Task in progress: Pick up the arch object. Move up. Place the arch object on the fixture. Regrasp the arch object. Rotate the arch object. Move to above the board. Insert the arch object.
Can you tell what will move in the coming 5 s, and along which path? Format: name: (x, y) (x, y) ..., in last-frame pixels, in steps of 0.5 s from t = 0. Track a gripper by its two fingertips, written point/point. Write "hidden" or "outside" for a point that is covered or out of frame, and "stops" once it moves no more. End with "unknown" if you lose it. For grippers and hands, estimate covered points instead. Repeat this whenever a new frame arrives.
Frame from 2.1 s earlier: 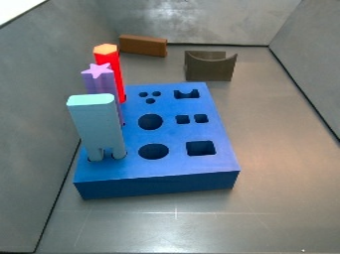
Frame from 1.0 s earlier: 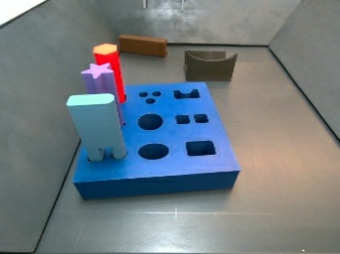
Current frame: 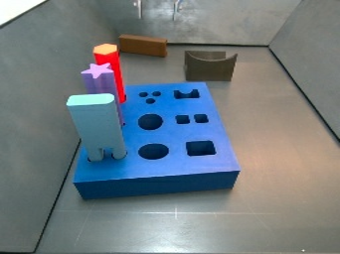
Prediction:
brown arch block: (143, 46) (143, 46) (143, 46) (144, 46) (144, 47) (144, 47) (144, 45) (143, 37) (142, 19) (141, 4) hidden
gripper: (174, 21)/(144, 20) (172, 32)/(145, 34) (168, 46)/(147, 52) (162, 52)/(145, 59) (157, 54)/(149, 58) (158, 53)/(150, 57) (156, 54)/(148, 58) (156, 46)/(148, 49) (156, 29)/(148, 32) (155, 8)/(146, 10) outside

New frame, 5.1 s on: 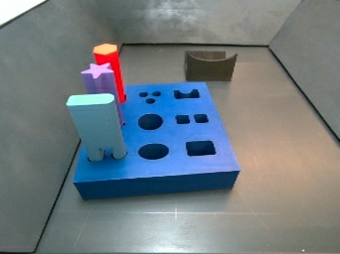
brown arch block: hidden hidden hidden (209, 1) (214, 5) (213, 11) (212, 20) (212, 36) (212, 45) (212, 47) (210, 50)
gripper: outside outside outside (219, 8)/(202, 9) (228, 12)/(210, 12) (228, 11)/(210, 11) (227, 15)/(209, 14) (222, 45)/(206, 45) (222, 51)/(206, 51) (232, 51)/(197, 51) (239, 22)/(201, 22)

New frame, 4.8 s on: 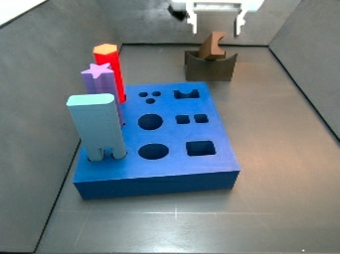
gripper: (236, 36)/(199, 35) (244, 3)/(203, 3) outside outside outside outside outside outside outside outside (236, 26)/(200, 26)

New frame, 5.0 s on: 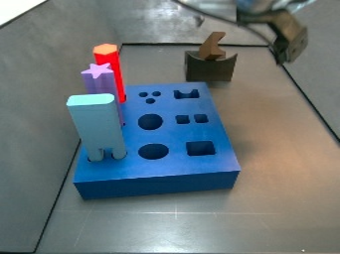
brown arch block: (210, 50) (210, 50) (207, 42) (198, 12) (184, 2) (166, 0) (160, 0) (158, 0) (156, 2) (155, 5) (154, 24)
gripper: (236, 26)/(200, 26) (232, 49)/(198, 50) (218, 44)/(203, 44) (205, 14)/(190, 14) outside outside outside outside outside outside (161, 6)/(145, 5)

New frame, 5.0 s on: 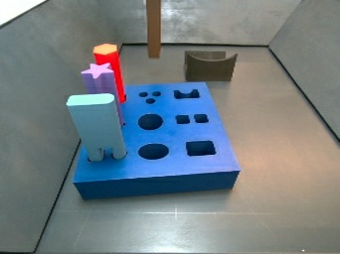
brown arch block: (154, 24) (156, 47) stops
gripper: (161, 6)/(145, 5) (163, 34)/(147, 33) (163, 35)/(148, 35) (163, 35)/(148, 35) (173, 20)/(138, 20) (172, 5)/(136, 3) (170, 8)/(138, 3) (166, 10)/(143, 2) (160, 11)/(149, 1) (154, 11)/(154, 1) (153, 30)/(154, 19)

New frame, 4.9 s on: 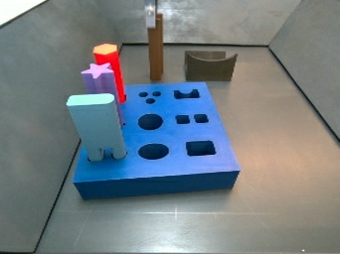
brown arch block: (156, 47) (156, 44) (156, 27) (157, 3) (159, 0) (164, 0) (169, 0) (170, 0) (167, 0) (184, 7) (197, 29)
gripper: (153, 24)/(154, 12) (154, 42)/(155, 34) (155, 19)/(156, 14) outside outside outside outside outside outside outside (215, 14)/(192, 12)

